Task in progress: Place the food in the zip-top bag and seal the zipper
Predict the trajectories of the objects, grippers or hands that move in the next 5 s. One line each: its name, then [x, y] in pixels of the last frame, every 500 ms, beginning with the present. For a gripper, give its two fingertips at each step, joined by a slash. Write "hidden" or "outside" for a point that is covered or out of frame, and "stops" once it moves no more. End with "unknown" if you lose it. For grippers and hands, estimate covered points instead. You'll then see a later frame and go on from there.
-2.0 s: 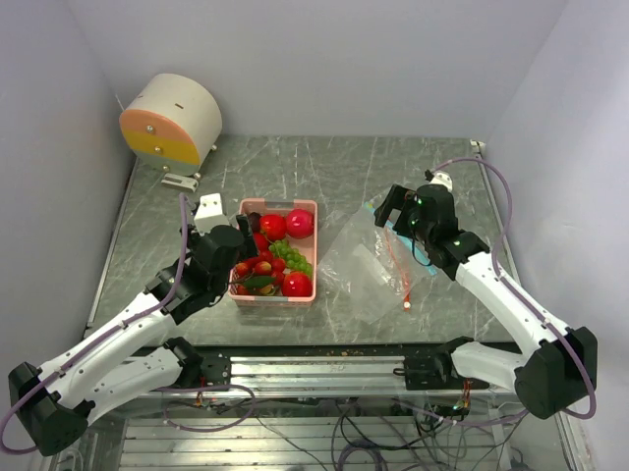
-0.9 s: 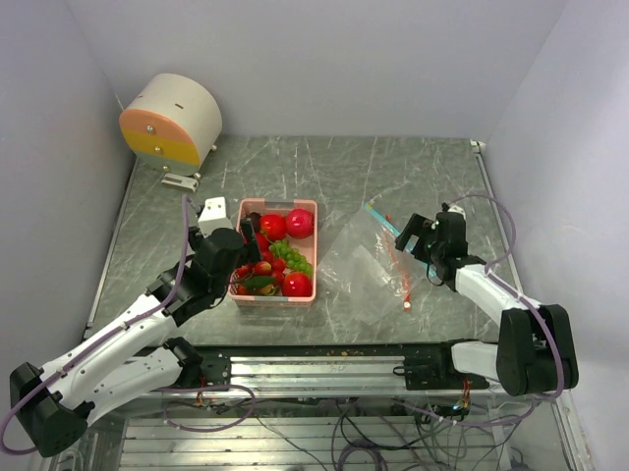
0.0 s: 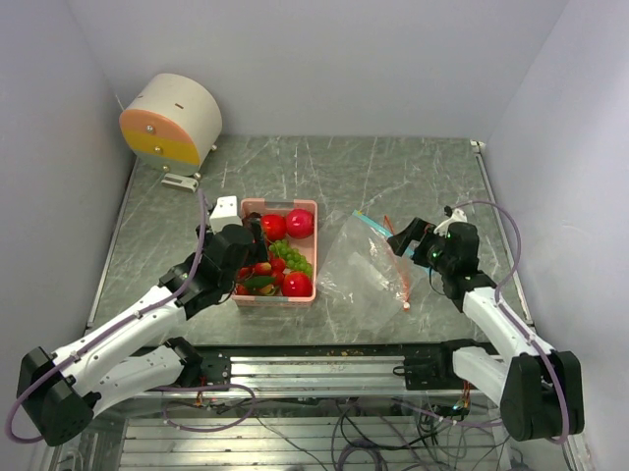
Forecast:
clear bag with blue zipper: [370, 269] [369, 275] [370, 279] [371, 279] [371, 279] [367, 277] [373, 269] [378, 263] [380, 265] stops
robot's left gripper: [227, 243]/[260, 240] [228, 243]/[261, 240] [236, 243]/[269, 241] [242, 242]/[274, 242] [242, 243]/[275, 242] [242, 244]/[275, 243] [255, 234]/[286, 232] [315, 228]/[335, 220] [347, 228]/[359, 214] [361, 235]/[371, 221] [366, 234]/[376, 221]
robot's right gripper: [389, 239]/[415, 248] [384, 242]/[408, 249] [384, 249]/[407, 257] [411, 249]/[439, 268] [399, 265]/[423, 282] [412, 264]/[414, 265] [422, 237]/[423, 238] [418, 233]/[419, 233] [417, 233]/[418, 233] [415, 235]/[416, 235] [412, 238]/[413, 238]

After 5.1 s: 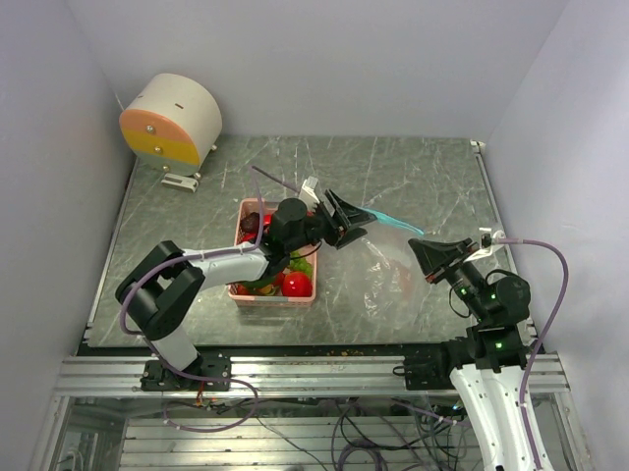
robot's left gripper: [366, 234]/[376, 221] [374, 225]/[376, 222] [376, 226]/[383, 216] [378, 219]/[388, 209] [377, 230]/[388, 219] [366, 228]/[377, 223] [344, 217]/[362, 241] [360, 222]/[369, 256] [375, 234]/[380, 256] [375, 240]/[375, 240] [352, 232]/[352, 232]
robot's right gripper: [411, 239]/[412, 238] [408, 240]/[409, 240] [406, 241]/[407, 241] [405, 243]/[406, 242] [405, 242]/[406, 242] [405, 242]/[406, 241] [404, 242]/[405, 241] [404, 241]/[405, 241] [404, 241]/[405, 241] [404, 241]/[405, 241] [405, 235]/[420, 228]

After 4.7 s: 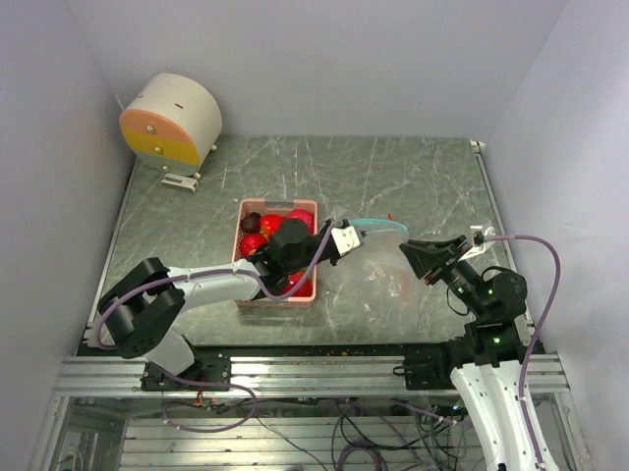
clear bag with blue zipper: [376, 273] [372, 276] [369, 279] [371, 282] [371, 282] [371, 282] [371, 282] [373, 276] [374, 265] [362, 254] [362, 247]
robot's left gripper: [366, 236]/[366, 236] [350, 232]/[350, 232] [367, 262]/[367, 262] [365, 272]/[365, 272] [364, 275]/[364, 275] [364, 276]/[364, 276] [364, 278]/[364, 278] [365, 277]/[365, 277] [364, 271]/[364, 271] [337, 249]/[337, 249] [337, 219]/[365, 253]
robot's right gripper: [401, 243]/[407, 240] [413, 214]/[429, 210] [391, 222]/[404, 221] [389, 239]/[402, 239] [395, 230]/[410, 230] [394, 234]/[411, 231] [368, 244]/[389, 238] [372, 254]/[385, 250] [399, 229]/[401, 229] [406, 220]/[407, 220] [391, 217]/[392, 216]

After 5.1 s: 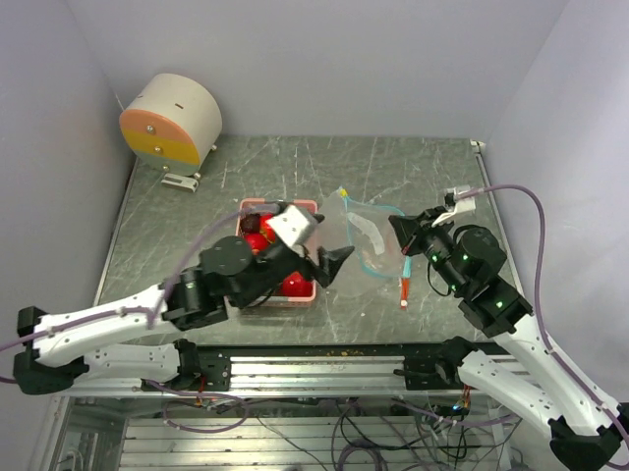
clear bag with blue zipper: [364, 243] [375, 243] [366, 241] [362, 245] [362, 249] [364, 246] [363, 243] [356, 244] [350, 247] [348, 234] [359, 238]
clear bag with orange zipper: [366, 261] [366, 261] [366, 261] [366, 261] [366, 261] [366, 261] [366, 261] [366, 261] [366, 261] [366, 261] [382, 257]
robot's left gripper: [325, 218]/[354, 248] [334, 245]/[350, 253] [338, 265]/[358, 269] [330, 260]/[350, 259] [342, 256]/[354, 255] [339, 259]/[366, 258] [298, 241]/[328, 244] [304, 255]/[329, 256] [321, 265]/[337, 265] [314, 247]/[314, 247] [319, 245]/[338, 246]
robot's right gripper: [391, 216]/[392, 216] [389, 212]/[391, 212] [378, 210]/[380, 209] [374, 216]/[375, 216] [373, 218]/[375, 218] [381, 217]/[382, 216] [383, 215]/[384, 215] [363, 219]/[365, 219] [363, 217]/[365, 217] [388, 222]/[389, 222] [384, 228]/[386, 228]

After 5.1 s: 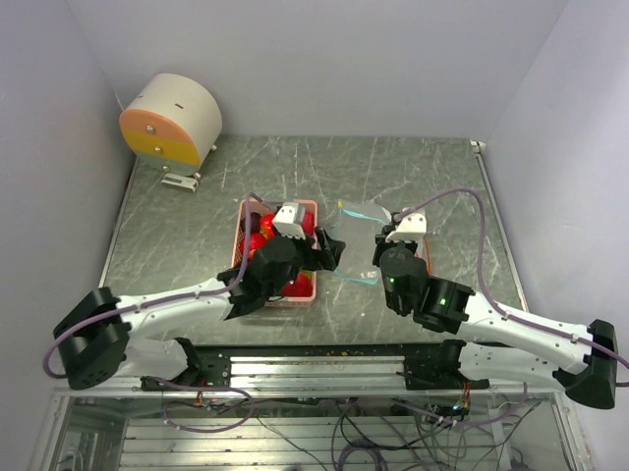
clear bag with blue zipper: [363, 240] [362, 241] [361, 242] [362, 242] [362, 242] [364, 244] [365, 245] [366, 245] [365, 245] [364, 245] [374, 247]
bunch of red-yellow berries: [258, 272] [258, 272] [258, 272] [258, 272] [260, 270] [261, 269] [268, 258] [281, 235] [307, 233] [337, 236] [350, 239]
robot's left gripper: [314, 239]/[342, 243] [263, 248]/[290, 244] [247, 282]/[274, 264] [246, 284]/[269, 262] [253, 272]/[271, 251] [258, 271]/[263, 265] [257, 258]/[265, 252] [278, 239]/[288, 238] [319, 223]/[327, 226] [345, 240]/[350, 243] [352, 243]/[357, 245]

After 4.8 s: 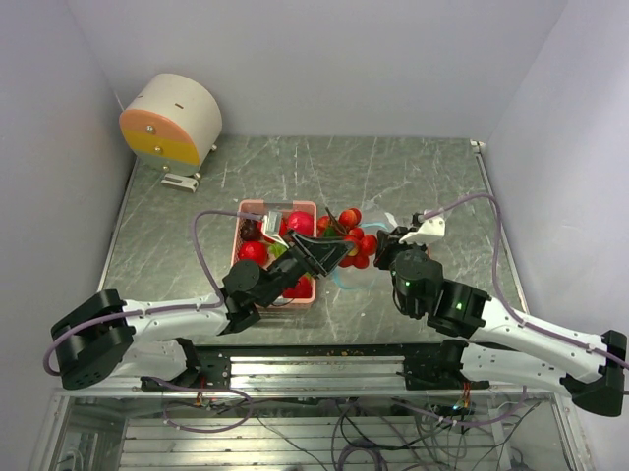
clear bag with blue zipper: [367, 245] [391, 249] [414, 252] [425, 246] [431, 245] [406, 255] [372, 270] [364, 270] [355, 264] stops
bunch of red-yellow berries: [347, 237] [357, 242] [367, 247] [378, 256] [381, 264] [365, 286] [333, 340] [329, 349] stops
robot's left gripper: [349, 242]/[353, 245] [361, 248]/[367, 250] [379, 259]/[383, 263] [401, 281]/[399, 293] [395, 268]/[396, 290] [385, 266]/[388, 290] [359, 254]/[362, 284] [341, 260]/[351, 287] [327, 269]/[339, 284] [317, 271]/[334, 281] [332, 275]/[336, 276]
robot's right gripper: [380, 230]/[381, 230] [385, 227]/[386, 228] [386, 227]/[387, 227] [395, 228]/[396, 228] [387, 233]/[388, 233] [379, 242]/[379, 243] [351, 266]/[351, 267] [361, 252]/[361, 253] [366, 239]/[366, 240] stops

